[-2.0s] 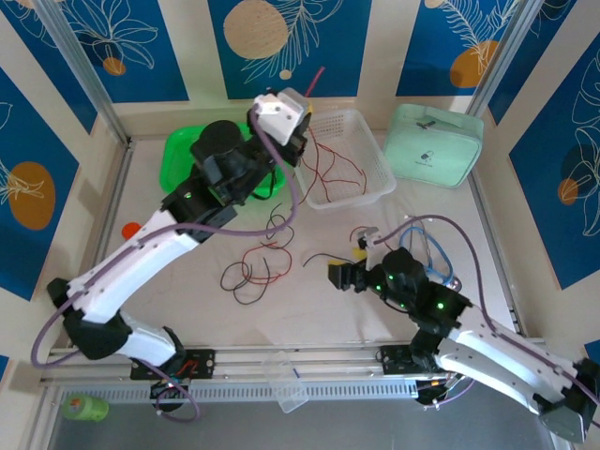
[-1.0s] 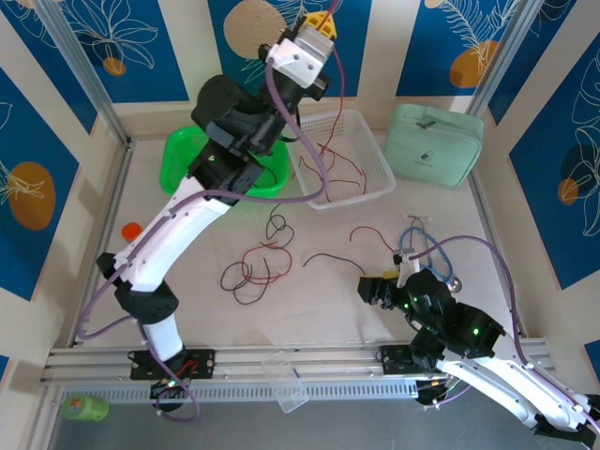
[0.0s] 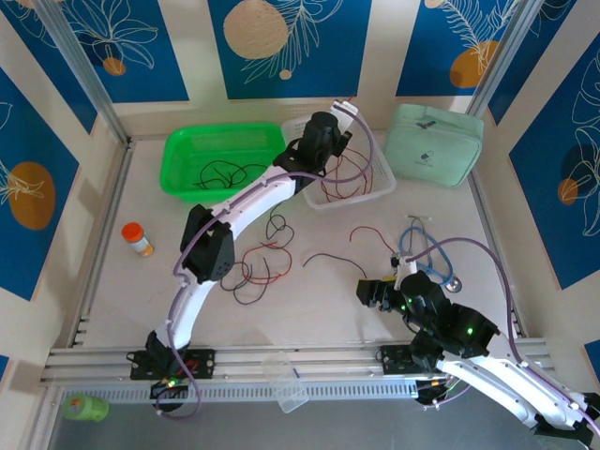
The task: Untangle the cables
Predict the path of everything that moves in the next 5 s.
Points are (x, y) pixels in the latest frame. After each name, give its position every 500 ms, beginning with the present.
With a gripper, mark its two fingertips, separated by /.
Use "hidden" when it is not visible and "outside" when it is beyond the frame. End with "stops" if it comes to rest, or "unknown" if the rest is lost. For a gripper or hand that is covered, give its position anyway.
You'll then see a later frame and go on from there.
black cable: (356, 274) (356, 274) (356, 274) (356, 274) (356, 274) (356, 268) (332, 251) (304, 218) (282, 188) (279, 189) (276, 191)
robot's left gripper: (336, 119)/(336, 119) (314, 148)/(322, 151) (315, 145)/(338, 156) (298, 127)/(329, 144) (259, 169)/(292, 184) (248, 183)/(280, 197) (223, 203)/(257, 216) (211, 215)/(243, 226) (218, 221)/(245, 234) (258, 210)/(280, 231) (274, 195)/(295, 218)
robot's right gripper: (361, 280)/(384, 278) (361, 280)/(384, 278) (368, 279)/(393, 282) (366, 279)/(391, 283) (359, 276)/(377, 279) (364, 280)/(367, 280) (334, 261)/(335, 261) (311, 223)/(311, 223) (291, 193)/(292, 193) (290, 193)/(290, 193) (287, 197)/(288, 197)

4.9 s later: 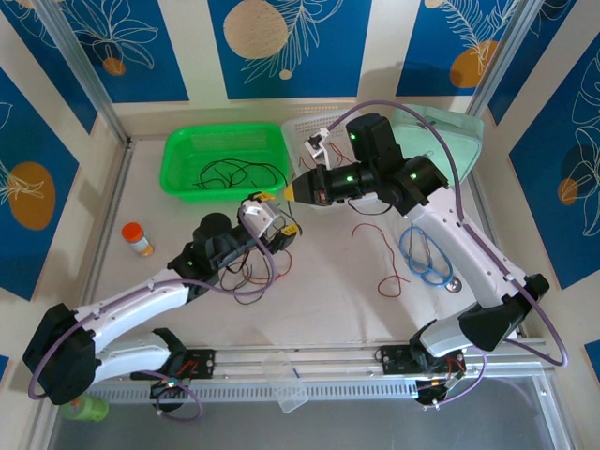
black cable: (276, 190) (278, 193) (279, 193) (294, 170) (294, 161) (260, 129) (240, 142) (235, 158) (232, 170) stops
robot's left gripper: (274, 198)/(295, 222) (274, 193)/(290, 211) (283, 201)/(283, 202) (269, 217)/(269, 217) (258, 220)/(258, 220) (215, 213)/(231, 219) (196, 221)/(212, 225) (190, 216)/(211, 220) (218, 206)/(239, 214) (267, 221)/(285, 233) (265, 233)/(282, 239)
robot's right gripper: (287, 195)/(287, 195) (287, 200)/(287, 200) (290, 199)/(290, 199) (317, 170)/(318, 170) (325, 161)/(325, 161) (277, 133)/(277, 133) (243, 130)/(243, 130) (244, 163)/(252, 163) (245, 154)/(261, 153) (304, 169)/(323, 168) (341, 216)/(359, 217)

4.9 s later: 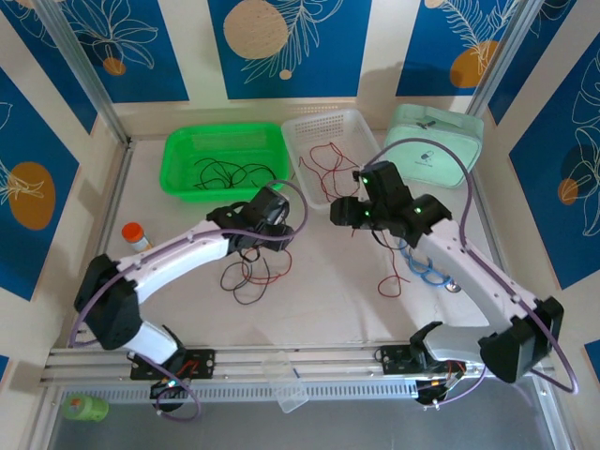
red cable: (266, 262) (271, 255) (276, 248) (278, 241) (276, 233) (285, 220) (315, 201) (345, 181) stops
curled black cable: (278, 228) (283, 228) (288, 228) (302, 238) (335, 267) stops
looped black cable: (245, 280) (247, 279) (249, 278) (253, 278) stops
robot's left gripper: (266, 228)/(283, 234) (260, 242)/(276, 248) (272, 242)/(273, 242) (276, 208)/(276, 208) (268, 212)/(268, 213) (277, 189)/(277, 189) (321, 159)/(321, 159) (339, 155)/(339, 155) (336, 159)/(351, 170) (320, 136)/(341, 152) (298, 175)/(319, 190)
robot's right gripper: (336, 212)/(355, 213) (352, 226)/(370, 228) (353, 226)/(371, 229) (318, 249)/(335, 250) (299, 242)/(315, 243) (326, 247)/(341, 250) (362, 259)/(378, 267) (367, 269)/(384, 277) (378, 277)/(395, 287) (378, 282)/(392, 290) (386, 287)/(386, 287)

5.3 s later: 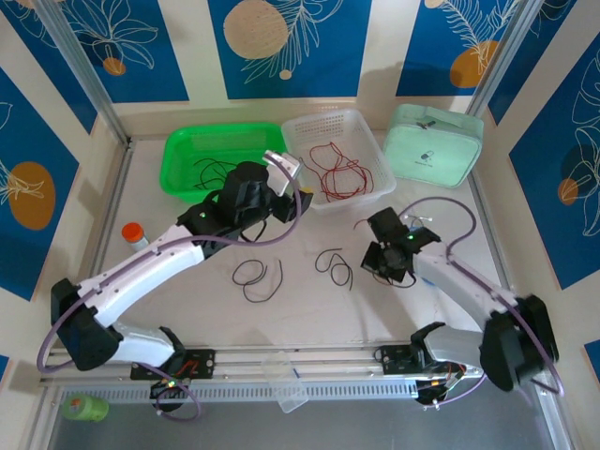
looped black cable: (257, 279) (257, 279) (257, 279) (257, 279) (257, 279) (257, 279) (257, 279) (257, 279) (250, 268) (244, 256) (242, 253)
red cable: (382, 254) (357, 233) (345, 211) (336, 189) (328, 167) stops
robot's left gripper: (287, 177)/(308, 191) (281, 190)/(301, 204) (291, 204)/(309, 220) (282, 219)/(300, 236) (253, 235)/(276, 247) (240, 267)/(262, 271) (253, 264)/(266, 265) (257, 263)/(265, 264) (259, 249)/(259, 249) (250, 233)/(250, 233) (249, 231)/(249, 231)
robot's right gripper: (376, 269)/(376, 269) (363, 219)/(363, 219) (352, 167)/(352, 168) (344, 133)/(344, 133) (326, 164)/(335, 167) (318, 164)/(333, 165) (325, 187)/(340, 188) (333, 206)/(348, 206) (299, 252)/(314, 253) (276, 252)/(288, 256) (257, 252)/(265, 252)

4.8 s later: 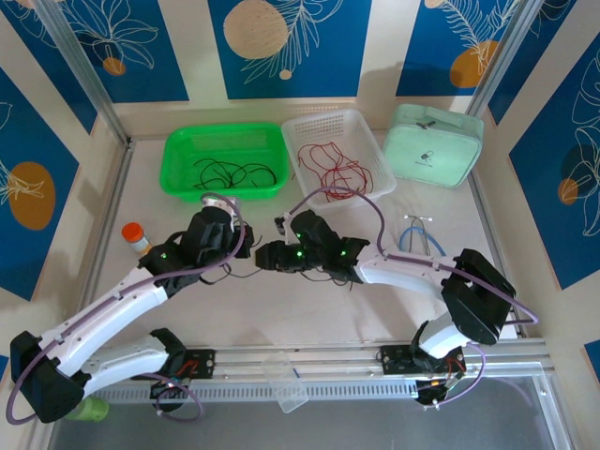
looped black cable: (242, 255) (243, 251) (243, 249) (247, 245) (266, 234) (296, 209) (301, 201) (304, 207) (316, 202) (312, 207) (318, 206)
robot's left gripper: (249, 231)/(249, 231) (248, 228)/(248, 228) (248, 226)/(248, 226) (246, 225)/(246, 225) (244, 233)/(244, 233) (242, 251)/(242, 251) (260, 234)/(276, 242) (262, 223)/(282, 244) (290, 210)/(305, 238) (293, 204)/(310, 232) (309, 215)/(310, 216)
robot's right gripper: (256, 258)/(266, 259) (255, 244)/(263, 243) (254, 241)/(261, 239) (255, 237)/(257, 236) (275, 212)/(275, 212) (336, 154)/(336, 154) (327, 165)/(327, 165) (341, 156)/(341, 156) (347, 158)/(347, 158) (345, 160)/(345, 160) (357, 162)/(357, 162)

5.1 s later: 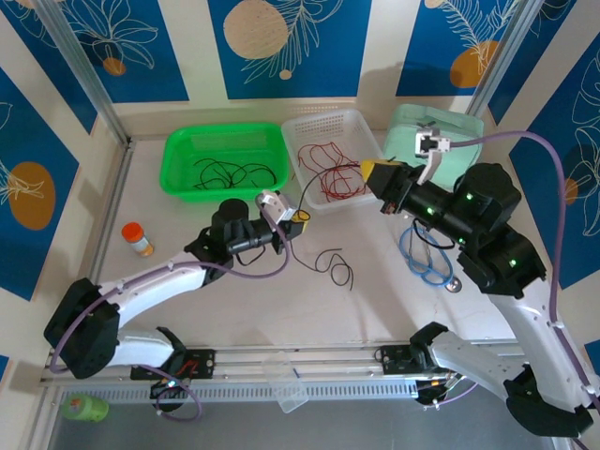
looped black cable: (321, 204) (323, 204) (321, 203) (294, 155) (263, 142) (235, 150) (236, 158) (237, 165) stops
robot's left gripper: (307, 217)/(308, 217) (279, 221)/(279, 222) (272, 208)/(273, 208) (251, 139)/(252, 140) (208, 118)/(209, 119) (209, 142)/(210, 142) (196, 143)/(226, 152) (183, 101)/(221, 108) (247, 147)/(276, 161) (295, 243)/(313, 255) (313, 250)/(331, 261)
robot's right gripper: (365, 162)/(365, 162) (402, 165)/(402, 165) (409, 172)/(413, 172) (385, 176)/(412, 173) (363, 218)/(386, 219) (345, 265)/(367, 271) (350, 279)/(363, 282) (351, 280)/(359, 282) (356, 281)/(356, 281) (358, 275)/(358, 275) (359, 276)/(359, 276)

